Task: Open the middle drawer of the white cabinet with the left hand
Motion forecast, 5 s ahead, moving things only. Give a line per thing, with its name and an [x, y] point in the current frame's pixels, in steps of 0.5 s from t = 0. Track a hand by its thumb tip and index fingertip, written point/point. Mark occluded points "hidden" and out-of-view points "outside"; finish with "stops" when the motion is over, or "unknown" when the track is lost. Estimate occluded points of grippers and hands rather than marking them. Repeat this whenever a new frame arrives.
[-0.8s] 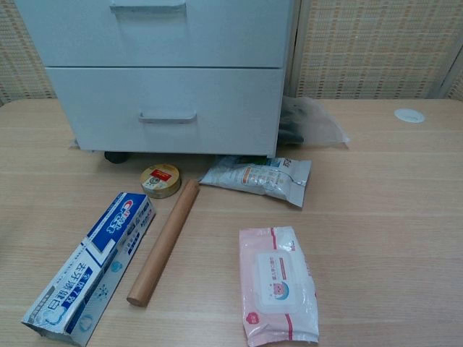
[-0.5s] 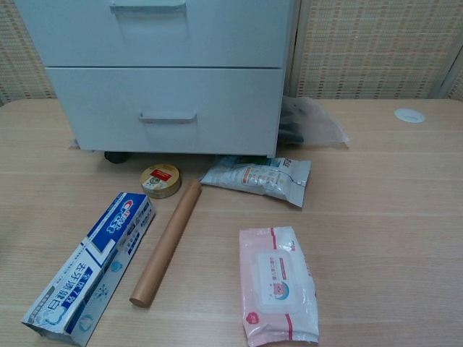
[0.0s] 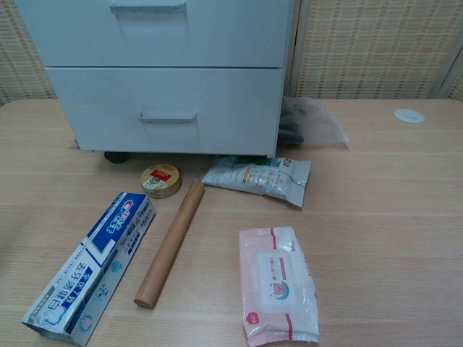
white cabinet drawer with handle: [159, 33] [159, 33] [159, 33] [159, 33] [159, 33] [159, 33] [156, 36] [151, 39] [147, 42] [144, 45] [140, 48]
left robot hand: outside [1, 41]/[18, 0] [45, 25]/[66, 0] [93, 16]/[120, 0] [109, 23]/[140, 2] [108, 27]/[140, 6] [97, 31]/[133, 11] [85, 35]/[123, 15] [69, 38]/[111, 20] [49, 42]/[97, 25] [32, 47]/[83, 29]

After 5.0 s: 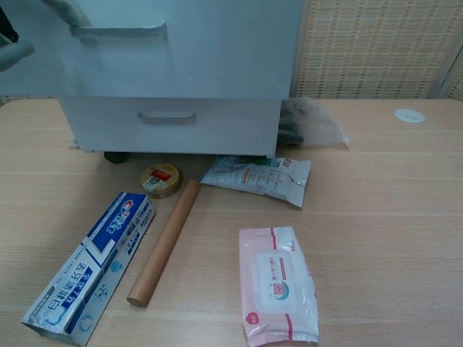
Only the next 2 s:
white cabinet drawer with handle: [140, 48] [135, 51] [130, 54] stops
left robot hand: [32, 47]/[83, 29] [15, 51]/[72, 33] [1, 50]/[58, 30] [0, 52]/[12, 27] outside

